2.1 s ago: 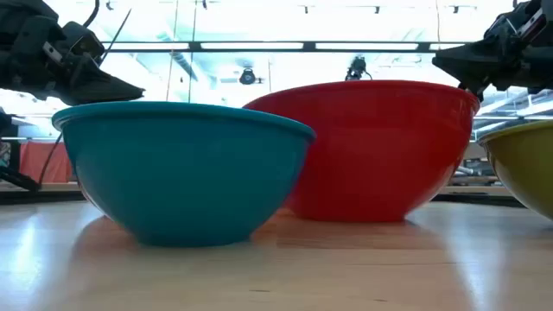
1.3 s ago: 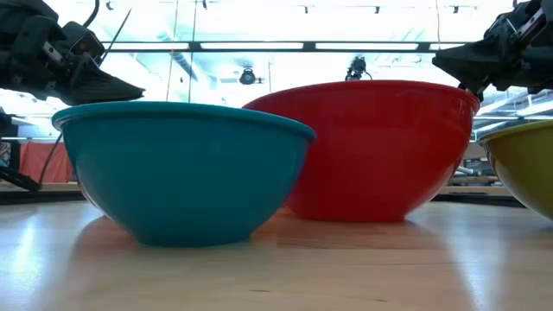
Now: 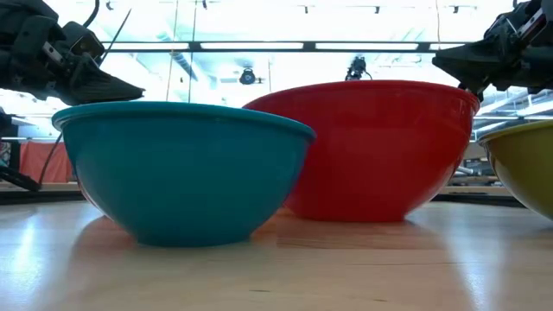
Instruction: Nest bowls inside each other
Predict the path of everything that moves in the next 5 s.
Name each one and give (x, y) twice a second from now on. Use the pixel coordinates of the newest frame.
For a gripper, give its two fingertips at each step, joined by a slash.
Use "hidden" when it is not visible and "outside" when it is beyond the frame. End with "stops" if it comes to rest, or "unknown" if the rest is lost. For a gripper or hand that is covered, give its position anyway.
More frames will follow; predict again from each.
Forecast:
teal bowl: (184, 170) (184, 170) (184, 170) (184, 170) (184, 170) (184, 170) (184, 170) (184, 170) (168, 167) stops
large red bowl: (359, 149) (359, 149) (359, 149) (359, 149) (359, 149) (359, 149) (359, 149) (359, 149) (398, 138) (408, 136) (408, 136)
orange bowl: hidden hidden hidden hidden hidden hidden hidden hidden (298, 173) (302, 126) (359, 54)
robot's left gripper: (140, 95)/(139, 94) (140, 95)/(139, 94) (143, 90)/(142, 89) (146, 59)/(145, 58) (155, 65)/(155, 64) (170, 95)/(173, 84) (183, 97)/(190, 86) (187, 93)/(194, 81) (187, 93)/(194, 81) (188, 90)/(194, 79) (194, 65)/(196, 52)
robot's right gripper: (441, 50)/(438, 56) (441, 50)/(438, 56) (441, 51)/(438, 56) (455, 0)/(450, 8) (423, 47)/(423, 49) (370, 102)/(371, 102) (336, 148)/(346, 153) (320, 164)/(327, 167) (323, 166)/(323, 167) (309, 127)/(309, 127) (332, 74)/(332, 75)

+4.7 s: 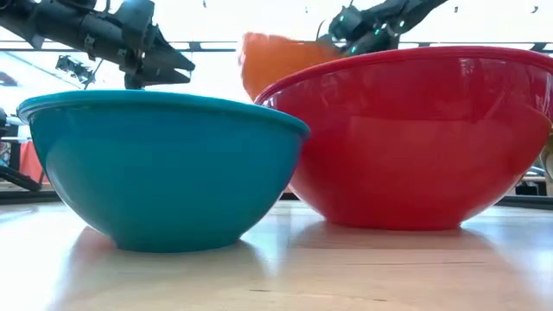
teal bowl: (164, 167) (164, 167) (164, 167) (164, 167) (164, 167) (164, 167) (156, 166) (149, 166) (143, 166) stops
large red bowl: (408, 136) (408, 136) (411, 135) (411, 135) (411, 135) (411, 135) (404, 135) (397, 136) stops
yellow bowl: (551, 169) (551, 169) (551, 169) (551, 169) (551, 169) (551, 169) (527, 115) (501, 61) (459, 36) (378, 109) hidden
orange bowl: (311, 79) (391, 36) hidden hidden hidden hidden hidden hidden hidden hidden hidden
robot's left gripper: (191, 80)/(196, 68) (196, 54)/(197, 40) (196, 50)/(197, 34) (194, 46)/(194, 28) (190, 63)/(189, 49) (196, 45)/(197, 32) (197, 45)/(199, 33) (197, 45)/(199, 33) (199, 41)/(200, 27) (191, 39)/(171, 16) (181, 107)/(162, 82)
robot's right gripper: (306, 90)/(306, 91) (355, 75)/(355, 76) (354, 125)/(350, 127) (373, 75)/(361, 91) (536, 84)/(510, 100) outside outside outside (435, 48)/(435, 50) (374, 125)/(374, 126) (368, 115)/(369, 125)

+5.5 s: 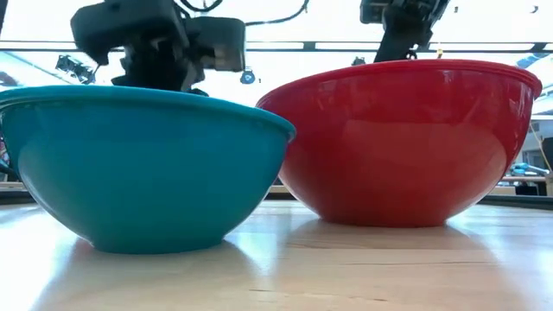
teal bowl: (143, 166) (138, 145) (169, 74) (278, 52) (353, 69) hidden hidden hidden hidden hidden hidden
small pink bowl: hidden (130, 188) (130, 188) (130, 188) (130, 188) (130, 188) (130, 188) (130, 188) (129, 188) (171, 97) (299, 64)
robot's left gripper: (198, 169)/(187, 163) (193, 167)/(192, 167) (195, 77)/(194, 77) (298, 59)/(298, 59) (365, 122)/(365, 122) (354, 139)/(358, 135) (292, 104)/(288, 97) (181, 151)/(172, 147) (155, 184)/(149, 183) (186, 149)/(186, 149) (321, 51)/(321, 51)
robot's right gripper: (377, 64)/(377, 80) (379, 58)/(380, 73) (393, 64)/(392, 78) (425, 84)/(426, 93) (439, 92)/(441, 99) (436, 85)/(437, 94) (437, 81)/(438, 90) (439, 78)/(439, 88) (439, 77)/(439, 87) (439, 77)/(439, 87) (426, 72)/(428, 81)

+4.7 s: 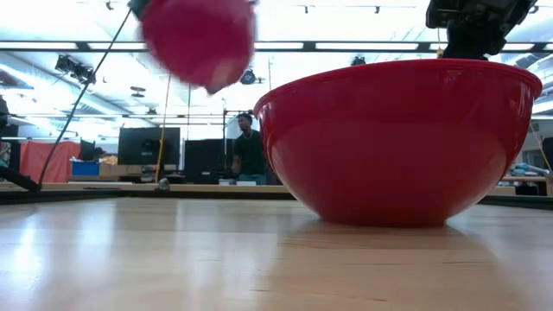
small pink bowl: (199, 35) (366, 83) hidden hidden hidden hidden hidden hidden hidden hidden hidden
robot's left gripper: (228, 73)/(228, 73) (343, 98)/(343, 98) (354, 133)/(355, 132) (357, 127)/(358, 126) (303, 72)/(303, 64) (219, 72)/(216, 64) (175, 63)/(170, 51) (157, 72)/(151, 60) (143, 65)/(132, 52) (125, 71)/(105, 57) (104, 64)/(75, 44)
robot's right gripper: (437, 78)/(437, 87) (426, 72)/(427, 81) (426, 72)/(427, 81) (426, 72)/(427, 81) (430, 59)/(430, 67) (447, 21)/(444, 34) (449, 29)/(446, 42) (454, 47)/(450, 59) (448, 58)/(444, 69) (444, 55)/(441, 68) (446, 45)/(442, 59)

